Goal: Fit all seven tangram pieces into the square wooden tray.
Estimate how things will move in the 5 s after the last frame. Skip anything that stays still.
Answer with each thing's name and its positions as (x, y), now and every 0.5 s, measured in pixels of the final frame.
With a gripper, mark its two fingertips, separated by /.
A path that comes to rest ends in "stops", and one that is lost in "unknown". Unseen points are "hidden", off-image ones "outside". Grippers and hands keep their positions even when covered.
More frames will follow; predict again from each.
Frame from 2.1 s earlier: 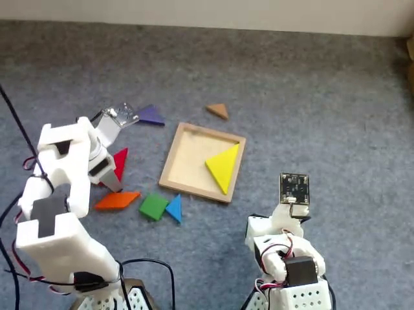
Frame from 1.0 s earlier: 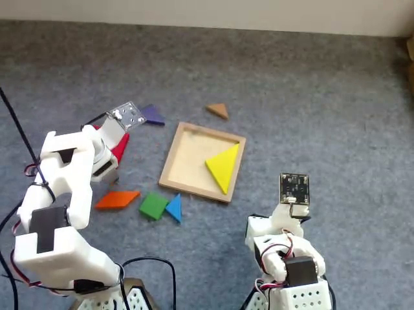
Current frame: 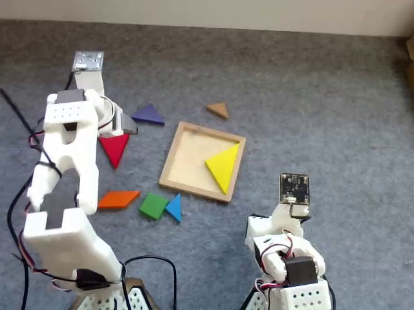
left gripper: (137, 133)/(97, 131) (138, 134)/(97, 133) (137, 137)/(96, 135) (134, 138)/(94, 136) (133, 132)/(94, 134) (134, 136)/(94, 136) (134, 137)/(94, 136) (129, 136)/(94, 135) (123, 135)/(95, 133) (137, 138)/(100, 134) (137, 141)/(101, 132)

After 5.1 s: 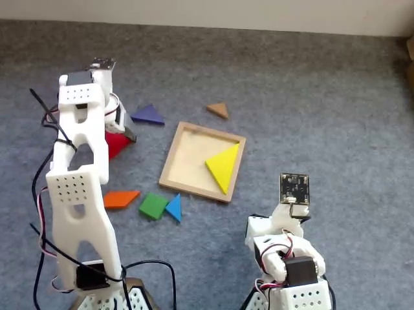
large red triangle: (113, 138) (115, 136) (115, 136) (115, 135) (115, 135) (115, 133) (115, 131) (116, 128) (117, 124) (115, 124) (113, 125)
left gripper: (136, 141)/(102, 132) (127, 137)/(103, 128) (137, 132)/(103, 119) (137, 141)/(104, 126) (137, 139)/(105, 126) (137, 138)/(106, 125) (138, 134)/(106, 122) (140, 127)/(106, 120) (140, 125)/(107, 117) (131, 125)/(107, 116) (126, 123)/(105, 115)

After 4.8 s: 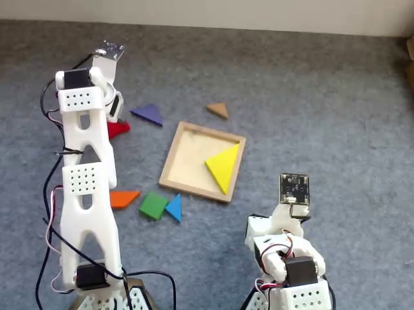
large red triangle: (113, 125) (113, 125) (113, 125) (116, 132) (117, 137) (118, 140) (118, 140) (118, 139) (119, 138) stops
left gripper: (124, 123)/(105, 116) (129, 123)/(105, 113) (123, 119)/(94, 115) (129, 130)/(101, 121) (132, 138)/(108, 127) (134, 145)/(110, 130) (134, 151)/(107, 132) (131, 154)/(108, 134) (125, 154)/(108, 135) (122, 153)/(108, 136) (131, 152)/(110, 133)

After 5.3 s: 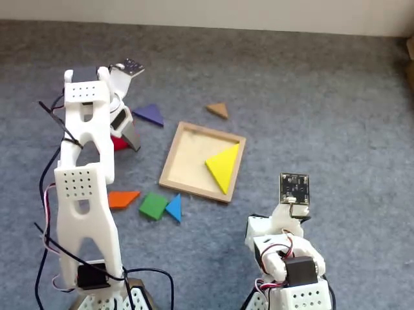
large red triangle: (120, 136) (121, 136) (124, 134) (127, 132) (145, 139) (154, 143) (165, 140) (177, 136) (188, 142) (195, 150) (197, 150)
left gripper: (137, 151)/(111, 132) (139, 148)/(114, 131) (134, 140)/(117, 128) (127, 132)/(120, 125) (149, 138)/(142, 130) (158, 151)/(152, 143) (173, 146)/(165, 139) (187, 140)/(179, 134) (199, 146)/(190, 139) (207, 160)/(193, 146) (205, 140)/(186, 126)

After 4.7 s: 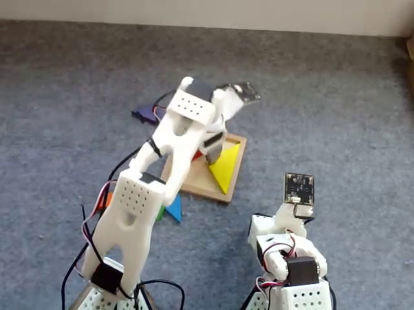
large red triangle: (197, 150) (197, 150) (197, 150) (197, 150) (196, 148) (195, 144) (197, 143) (200, 144) (201, 144) (208, 143) (210, 143)
left gripper: (212, 164)/(193, 146) (200, 124)/(181, 112) (196, 140)/(179, 128) (192, 155)/(177, 144) (185, 150)/(173, 141) (177, 142)/(168, 135) (172, 144)/(164, 138) (193, 150)/(183, 143) (189, 151)/(179, 143) (200, 154)/(189, 145) (188, 146)/(172, 136)

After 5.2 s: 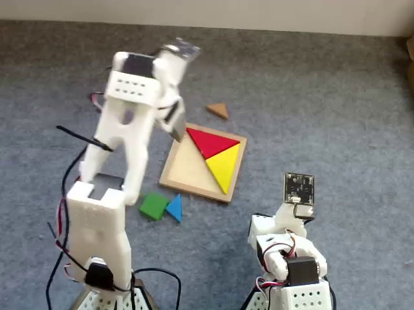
purple triangle: (149, 114) (149, 114) (149, 114) (146, 132) (140, 152) (138, 156) hidden hidden hidden hidden hidden
left gripper: (180, 141)/(162, 130) (171, 130)/(155, 123) (162, 119)/(149, 116) (158, 131)/(145, 126) (152, 154)/(137, 143) (151, 180)/(133, 164) (157, 210)/(140, 193) (160, 216)/(144, 199) (159, 212)/(147, 198) (171, 200)/(159, 188) (185, 191)/(173, 180)

